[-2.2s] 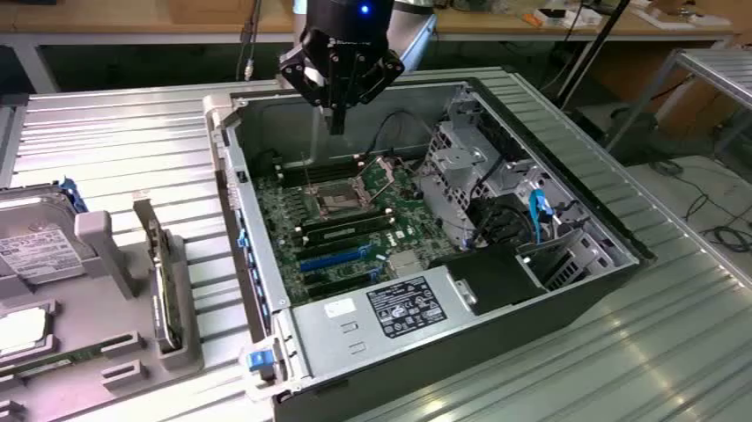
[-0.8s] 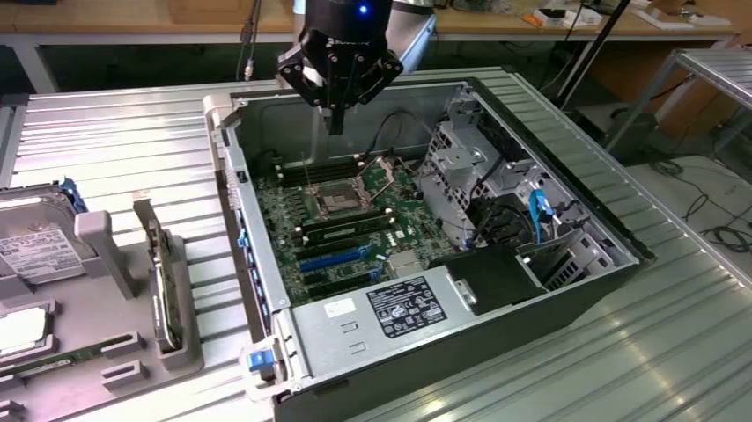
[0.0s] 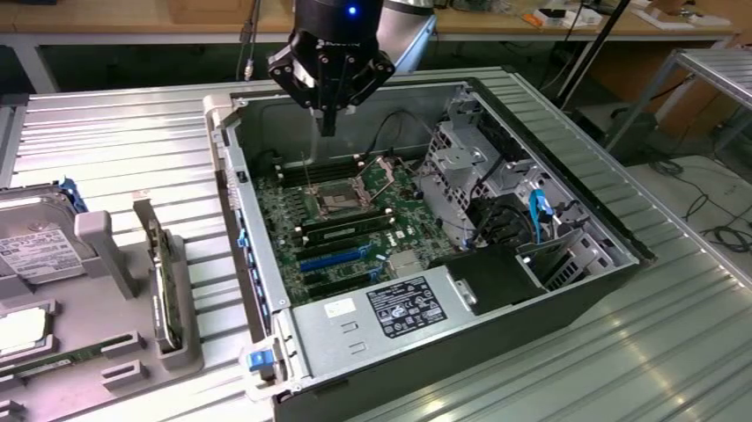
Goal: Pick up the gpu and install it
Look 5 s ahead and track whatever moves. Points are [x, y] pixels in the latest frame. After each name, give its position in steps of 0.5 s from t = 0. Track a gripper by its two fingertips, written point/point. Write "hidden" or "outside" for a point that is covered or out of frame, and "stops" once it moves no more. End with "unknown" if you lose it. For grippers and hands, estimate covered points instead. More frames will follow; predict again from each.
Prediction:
gripper: [327, 130]/[326, 130] [324, 130]/[323, 130] [322, 131]/[321, 131] [319, 131]/[318, 131] [317, 132]/[316, 132] [314, 132]/[314, 132] [311, 133]/[311, 133] [308, 133]/[308, 133] [305, 134]/[305, 134] stops

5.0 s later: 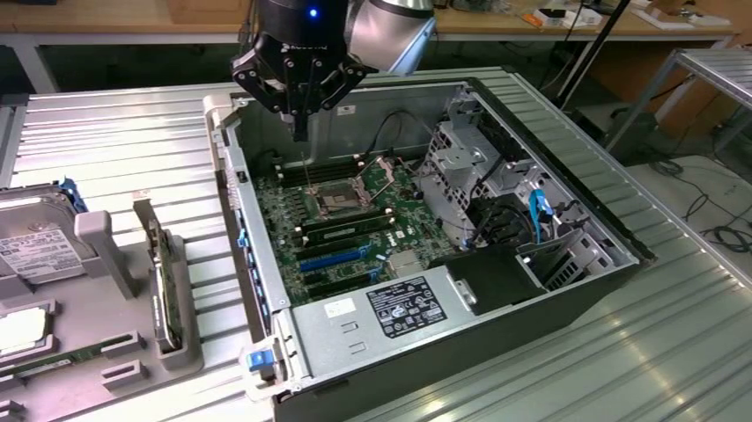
gripper: [300, 135]/[299, 135] [297, 135]/[296, 135] [294, 135]/[294, 135] [290, 136]/[290, 136] [287, 137]/[286, 137] [283, 137]/[283, 137] [279, 138]/[278, 138] [276, 139]/[275, 139] [271, 139]/[270, 139] [264, 140]/[263, 140] [258, 141]/[257, 141]

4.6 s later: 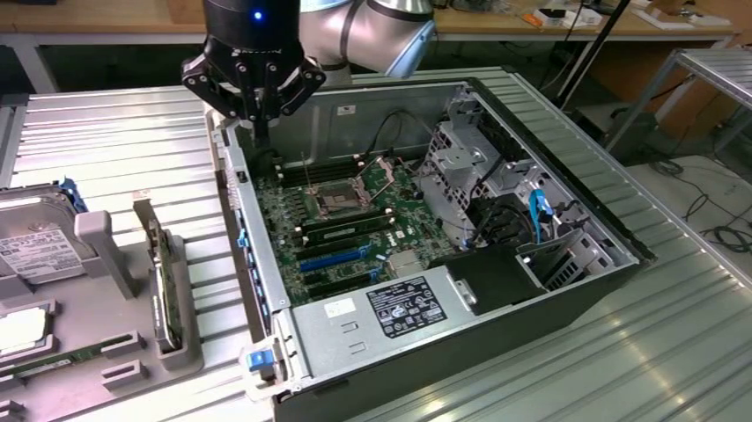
gripper: [263, 140]/[262, 140] [257, 141]/[256, 141] [252, 142]/[251, 142] [245, 143]/[245, 143] [239, 143]/[239, 144] [234, 144]/[233, 144] [229, 145]/[229, 145] [223, 146]/[222, 146] [216, 147]/[215, 147] [210, 148]/[209, 148] [205, 148]/[205, 148]

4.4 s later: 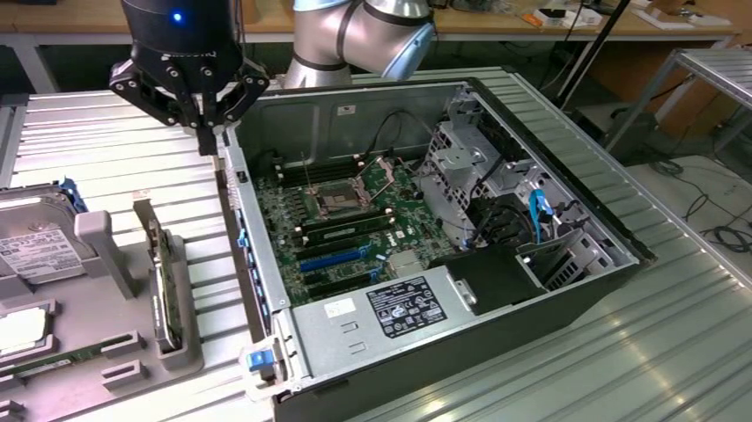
gripper: [212, 147]/[212, 147] [206, 148]/[206, 148] [199, 149]/[198, 149] [193, 150]/[192, 150] [187, 151]/[187, 151] [180, 152]/[179, 152] [171, 153]/[171, 153] [160, 154]/[160, 154] [151, 155]/[151, 156] [139, 157]/[138, 157] [130, 158]/[129, 158]

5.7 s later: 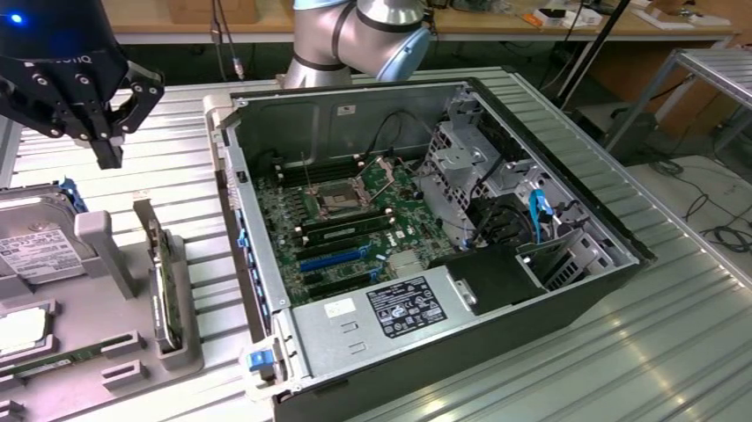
gripper: [115, 160]/[114, 160] [114, 160]/[113, 160] [114, 160]/[113, 160] [114, 162]/[113, 162] [114, 167]/[113, 167] [114, 172]/[113, 172] [114, 177]/[113, 177] [114, 181]/[113, 181] [114, 183]/[113, 183] [114, 186]/[114, 186] [114, 190]/[114, 190]

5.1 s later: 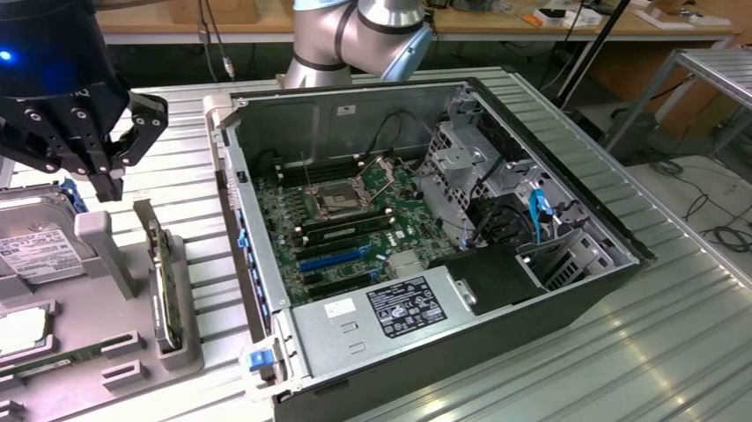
gripper: [114, 191]/[114, 191] [114, 195]/[114, 195] [114, 197]/[114, 197] [114, 203]/[114, 203] [115, 206]/[114, 207] [115, 211]/[114, 212] [115, 212]/[114, 212] [115, 212]/[114, 212] [131, 210]/[97, 214] [143, 207]/[83, 215] [143, 208]/[83, 215]

